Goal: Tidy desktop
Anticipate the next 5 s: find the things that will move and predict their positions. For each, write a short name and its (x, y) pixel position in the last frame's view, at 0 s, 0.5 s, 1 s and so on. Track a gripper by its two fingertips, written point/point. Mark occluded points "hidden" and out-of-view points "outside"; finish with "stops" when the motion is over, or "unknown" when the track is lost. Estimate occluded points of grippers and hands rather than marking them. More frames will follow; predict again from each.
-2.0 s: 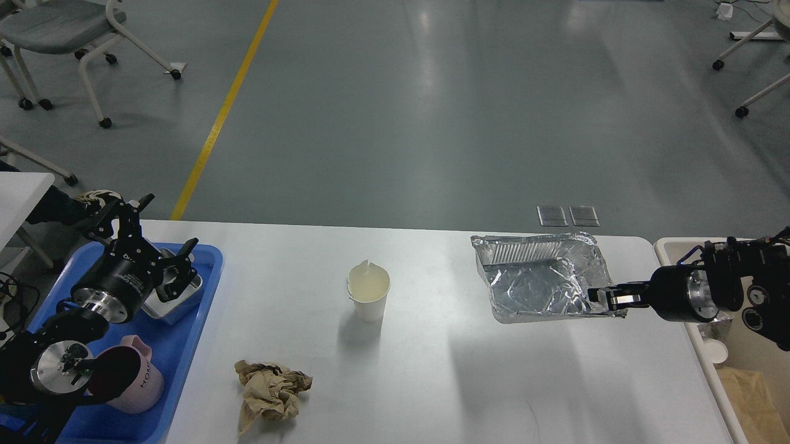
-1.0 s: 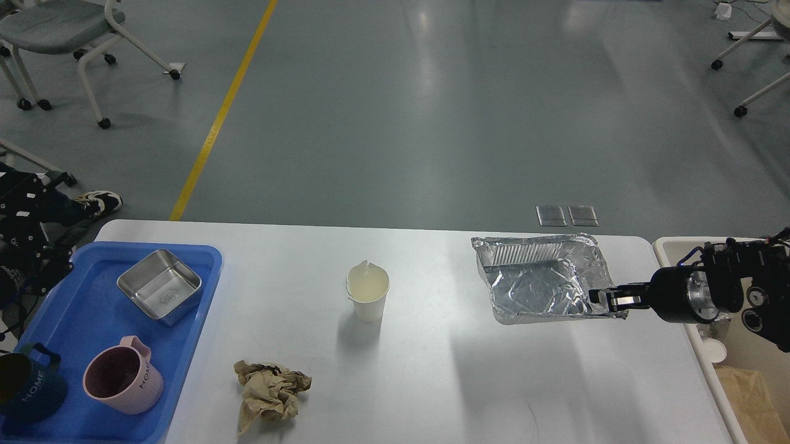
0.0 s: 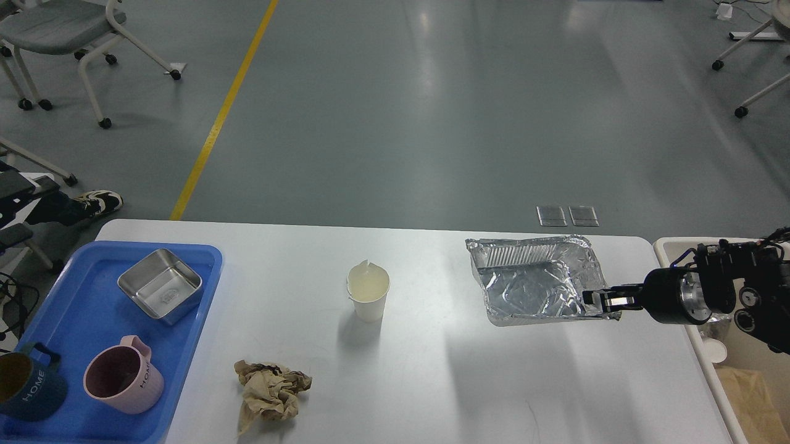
white paper cup: (368, 291) (368, 291) (368, 291) (368, 291) (368, 291) (369, 291) (373, 297) (356, 263) (336, 202) (402, 188) (427, 216)
aluminium foil tray: (538, 280) (537, 281) (536, 281) (538, 281) (539, 280) (544, 279) (546, 277) (531, 276) (493, 290) (452, 283) (447, 278)
robot's left gripper: (64, 184)/(38, 226) (129, 204)/(99, 236) (265, 221)/(235, 244) (319, 252)/(287, 267) (373, 267)/(344, 279) (367, 285)/(350, 289) (358, 294)/(357, 294) (341, 266)/(339, 266) (318, 200)/(317, 201) (385, 187)/(383, 188) (426, 227)/(423, 228)
robot's right gripper: (579, 295)/(579, 295) (576, 294)/(576, 294) (577, 296)/(577, 296) (579, 296)/(579, 296) (580, 296)/(580, 296) (585, 295)/(585, 295) (585, 295)/(585, 295) (571, 295)/(571, 295) (530, 304)/(530, 304) (495, 292)/(495, 292) (488, 282)/(488, 282)

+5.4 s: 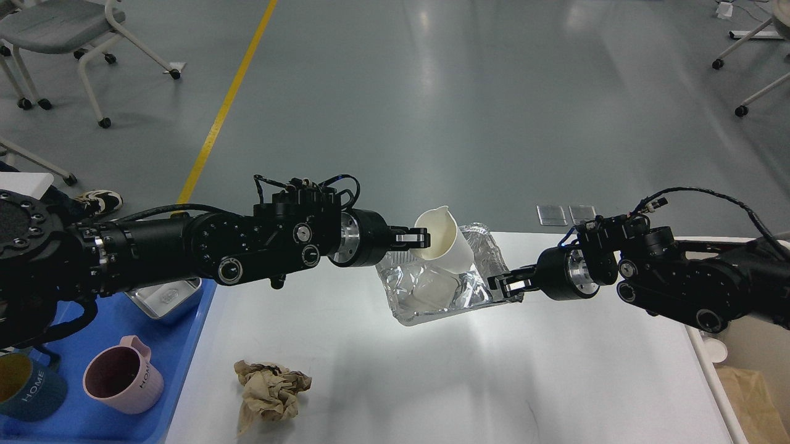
white paper cup: (444, 241) (474, 255) (483, 261) (483, 262) (483, 263) (478, 267) (482, 267) stops
robot's left gripper: (429, 237)/(424, 237) (478, 238)/(446, 240) (460, 200)/(427, 208) (332, 172)/(302, 186) (189, 189)/(162, 211) (137, 227)/(107, 252) (243, 299)/(205, 322) (252, 343)/(212, 361) (262, 379)/(221, 396) (276, 382)/(241, 397) (278, 391)/(275, 392)

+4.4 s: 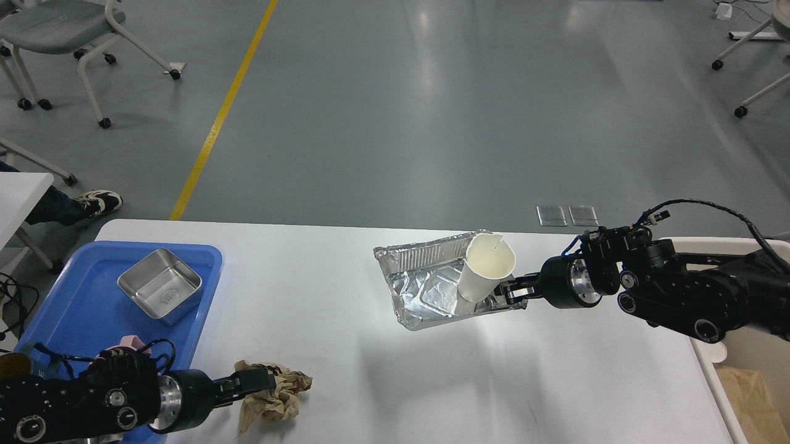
white paper cup: (486, 268) (486, 268) (486, 268) (486, 268) (488, 270) (488, 270) (486, 270) (483, 270) (481, 269) (478, 279) (503, 271)
aluminium foil tray: (447, 280) (447, 279) (447, 279) (447, 280) (449, 282) (448, 282) (448, 282) (449, 282) (449, 281) (450, 288) (480, 276)
crumpled brown paper: (272, 392) (279, 386) (269, 370) (217, 319) (209, 232) (298, 199) (350, 219) (386, 250) (415, 273) (421, 296) (449, 285)
robot's left gripper: (268, 376)/(229, 392) (275, 392)/(268, 395) (286, 381)/(285, 381) (219, 316)/(218, 316) (206, 230)/(204, 231) (295, 198)/(293, 199) (382, 214)/(380, 214) (416, 241)/(412, 240) (425, 277)/(397, 270) (434, 244)/(395, 243) (358, 121)/(334, 154)
robot's right gripper: (491, 288)/(491, 288) (490, 287)/(490, 287) (490, 287)/(490, 287) (490, 288)/(490, 288) (492, 290)/(492, 290) (493, 290)/(493, 290) (491, 289)/(491, 289) (491, 289)/(491, 289) (492, 286)/(492, 286) (493, 284)/(493, 284) (510, 279)/(510, 279)

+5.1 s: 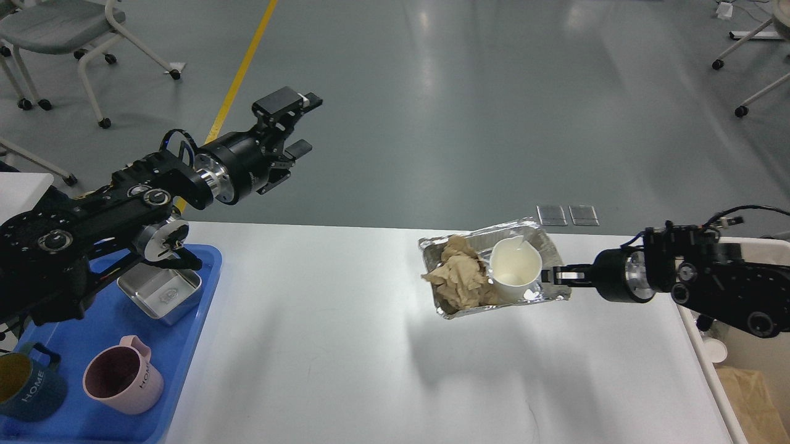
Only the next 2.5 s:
white paper cup: (515, 266) (634, 270) (753, 273) hidden (722, 390) hidden
aluminium foil tray: (494, 269) (611, 265) (729, 262) (768, 301) (741, 401) (743, 402)
crumpled brown paper: (460, 276) (583, 256) (706, 236) (763, 284) hidden hidden
robot's left gripper: (318, 98)/(309, 141) (215, 109)/(243, 154) (186, 157)/(225, 194) (198, 173)/(240, 206) (193, 175)/(235, 206) (194, 184)/(235, 216)
robot's right gripper: (535, 275)/(535, 275) (648, 275)/(648, 275) (752, 299)/(752, 299) outside outside (717, 231)/(722, 275)

